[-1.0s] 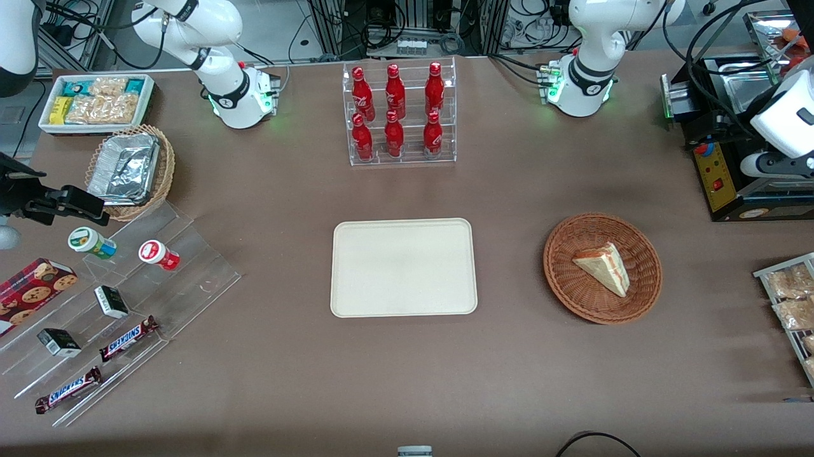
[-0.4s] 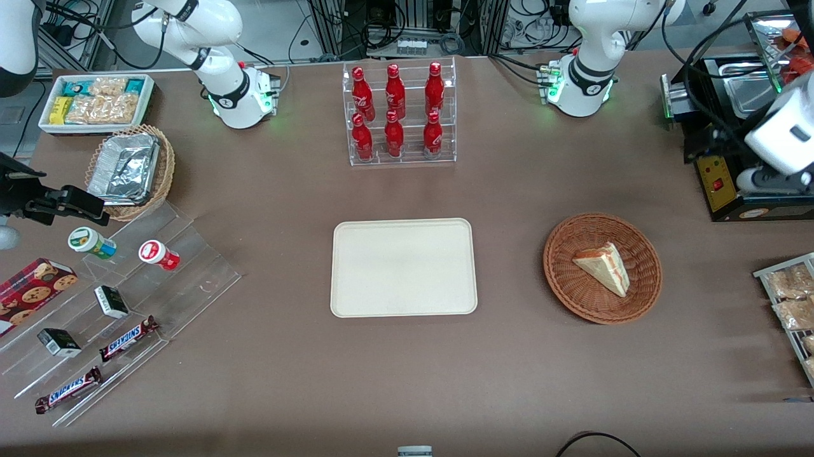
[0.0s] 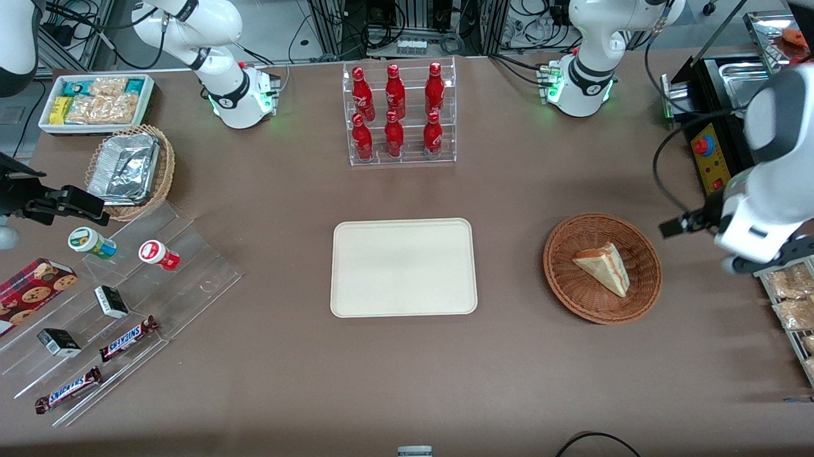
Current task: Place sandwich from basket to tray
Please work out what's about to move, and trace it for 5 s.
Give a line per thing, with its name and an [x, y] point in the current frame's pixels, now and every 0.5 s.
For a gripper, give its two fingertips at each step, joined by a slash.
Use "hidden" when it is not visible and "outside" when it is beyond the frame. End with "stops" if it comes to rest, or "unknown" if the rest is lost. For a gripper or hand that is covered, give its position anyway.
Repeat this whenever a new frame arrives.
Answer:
triangular sandwich: [604, 268] [604, 268] [604, 268] [604, 268] [605, 269] [605, 268] [587, 260] [521, 249] [446, 250] [422, 255] [408, 261]
gripper: [668, 229]/[714, 215] [625, 267]/[655, 243] [598, 264]/[623, 241] [598, 262]/[623, 239] [595, 261]/[616, 241] [605, 263]/[612, 256] [594, 244]/[599, 241] [521, 221]/[527, 219] [438, 223]/[444, 222] [410, 233]/[416, 233] [405, 244]/[410, 244]

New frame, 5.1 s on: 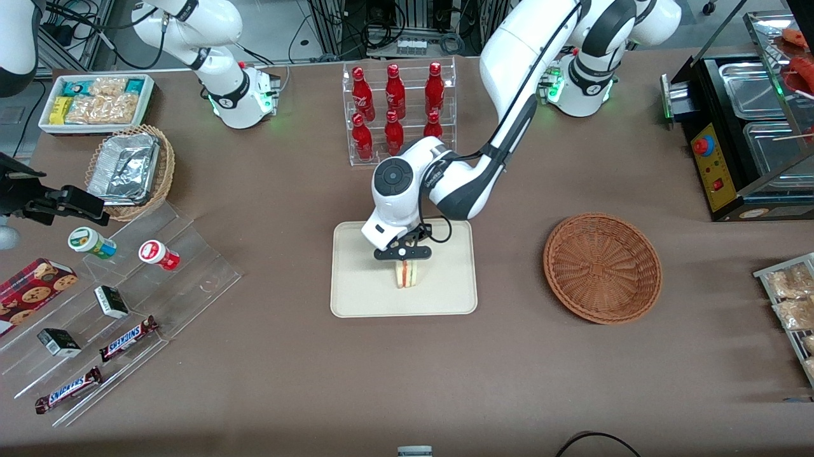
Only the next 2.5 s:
gripper: [405, 244]/[410, 244] [393, 245]/[416, 244] [417, 246]/[457, 239] [518, 229]/[562, 211] [617, 210]/[665, 197] [663, 172]/[714, 166]

